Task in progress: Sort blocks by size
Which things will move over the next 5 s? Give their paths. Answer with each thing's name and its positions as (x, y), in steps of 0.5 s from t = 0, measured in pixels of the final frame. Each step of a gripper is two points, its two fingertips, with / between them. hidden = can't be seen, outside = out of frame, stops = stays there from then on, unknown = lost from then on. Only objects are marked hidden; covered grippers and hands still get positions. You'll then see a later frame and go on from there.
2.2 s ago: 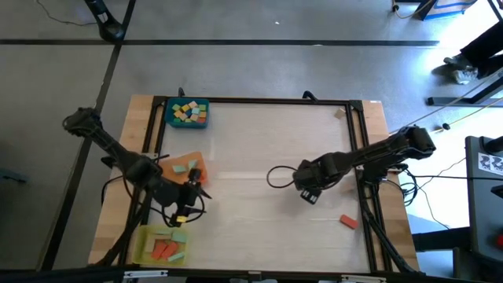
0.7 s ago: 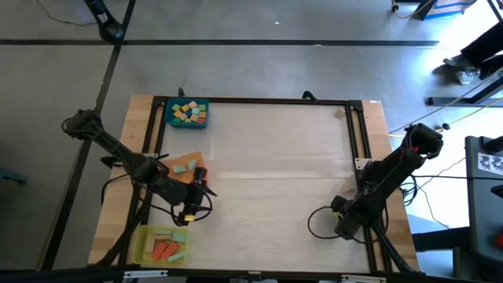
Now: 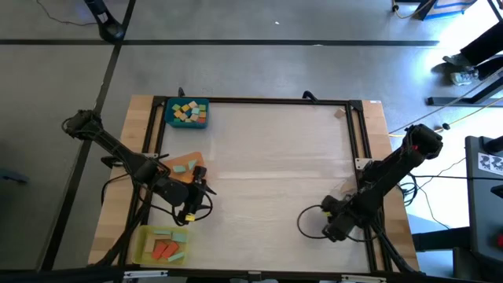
red rectangular block: hidden (287, 190) (268, 182) (250, 175) (247, 174) (247, 175) (247, 175) (232, 180) (213, 187) (194, 194) (176, 218)
robot's left gripper: (217, 195)/(213, 207) (215, 182)/(213, 194) (223, 173)/(223, 184) (227, 168)/(227, 179) (238, 167)/(238, 179) (249, 169)/(249, 181) (249, 175)/(249, 178) (244, 176)/(244, 178) (207, 176)/(207, 178) (194, 191)/(194, 193) (177, 217)/(177, 220)
robot's right gripper: (335, 224)/(336, 222) (284, 193)/(285, 190) (259, 180)/(260, 177) (245, 177)/(245, 174) (241, 177)/(241, 173) (241, 179)/(241, 175) (241, 179)/(241, 175) (241, 184)/(241, 173) (264, 181)/(266, 169) (277, 184)/(280, 174) (277, 184)/(280, 174)

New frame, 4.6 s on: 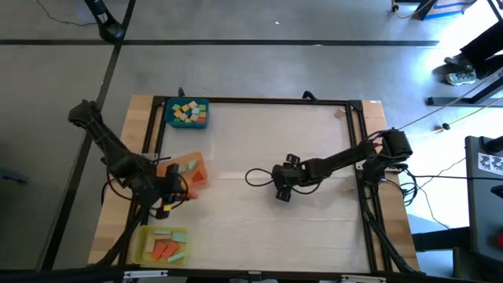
red rectangular block: (190, 196) (172, 224) (177, 235) (178, 238) stops
plain wooden block: (340, 113) (340, 113) (340, 113) (340, 113) (340, 113) hidden hidden (340, 113) (332, 118) (317, 129) (310, 137)
robot's left gripper: (191, 196)/(191, 198) (172, 224)/(172, 226) (168, 235)/(168, 240) (176, 220)/(176, 228) (206, 168)/(207, 177) (212, 158)/(214, 166) (211, 159)/(214, 167) (213, 159)/(215, 167) (214, 160)/(216, 168) stops
robot's right gripper: (277, 184)/(280, 175) (277, 184)/(280, 174) (277, 184)/(280, 174) (277, 180)/(280, 171) (295, 160)/(301, 151) (324, 122)/(333, 117) (333, 106)/(338, 105) (340, 105)/(340, 105) (341, 111)/(341, 111) (316, 127)/(316, 127) (310, 126)/(317, 124)

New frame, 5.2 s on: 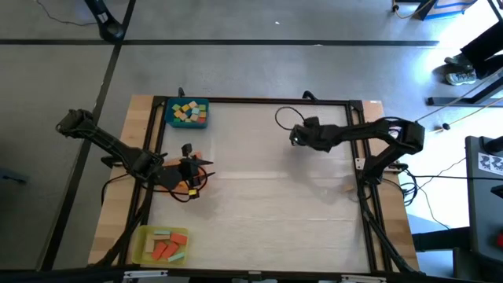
plain wooden block: hidden hidden hidden (292, 135) (287, 138) (287, 138) (286, 138) (269, 144) (244, 148) (213, 154) (197, 163)
robot's left gripper: (214, 164)/(215, 172) (214, 164)/(215, 172) (214, 164)/(215, 172) (214, 164)/(215, 172) (214, 164)/(215, 172) (214, 164)/(215, 172) (214, 164)/(215, 172) (214, 164)/(215, 172) (209, 160)/(210, 169) (197, 146)/(198, 155) (198, 147)/(199, 156)
robot's right gripper: (304, 131)/(314, 130) (307, 136)/(316, 136) (312, 136)/(313, 136) (292, 144)/(293, 143) (288, 148)/(294, 141) (284, 141)/(293, 133) (283, 139)/(286, 135) (268, 146)/(270, 141) (241, 148)/(243, 143) (207, 155)/(208, 149) (185, 167)/(185, 161)

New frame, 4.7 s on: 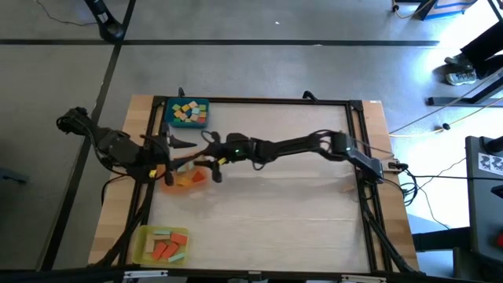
plain wooden block: (200, 159) (196, 166) (192, 174) (189, 178) stops
robot's left gripper: (197, 145)/(198, 155) (199, 147)/(200, 157) (199, 147)/(200, 157) (199, 149)/(200, 158) (200, 151)/(201, 161) (200, 151)/(201, 160) (202, 152)/(203, 162) (205, 156)/(206, 166) (205, 156)/(206, 166) (205, 156)/(206, 166) (203, 151)/(204, 161)
robot's right gripper: (195, 162)/(195, 156) (184, 171)/(184, 162) (214, 168)/(213, 156) (254, 156)/(255, 145) (310, 165)/(315, 156) (338, 191)/(347, 183) (342, 193)/(347, 179) (347, 194)/(349, 181) (350, 193)/(351, 180) (347, 190)/(348, 184) (291, 179)/(292, 173)

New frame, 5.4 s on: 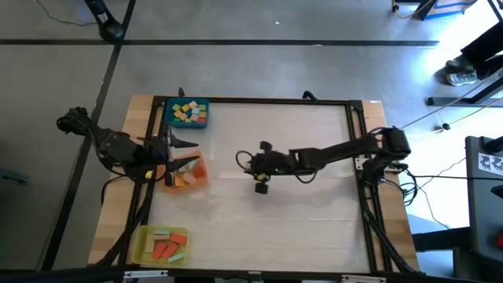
plain wooden block: (249, 165) (216, 158) (186, 165) (190, 175) stops
robot's left gripper: (199, 145)/(200, 155) (198, 145)/(199, 155) (193, 140)/(194, 150) (188, 140)/(189, 148) (177, 142)/(177, 144) (183, 149)/(183, 150) (182, 149)/(182, 149) (181, 146)/(182, 146) (189, 162)/(189, 162) (195, 154)/(195, 154) (196, 155)/(196, 155)
robot's right gripper: (248, 172)/(249, 166) (213, 162)/(214, 156) (184, 161)/(186, 154) (188, 162)/(192, 148) (200, 151)/(202, 141) (215, 158)/(214, 154) (236, 155)/(236, 154) (287, 146)/(287, 145) (307, 147)/(307, 146) (306, 147)/(306, 146) (311, 147)/(311, 147)

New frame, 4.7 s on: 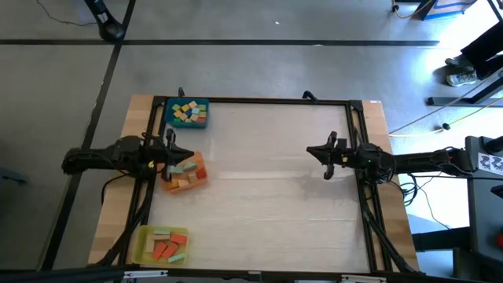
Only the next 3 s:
robot's right gripper: (306, 149)/(306, 149) (315, 148)/(315, 147) (315, 153)/(315, 152) stops

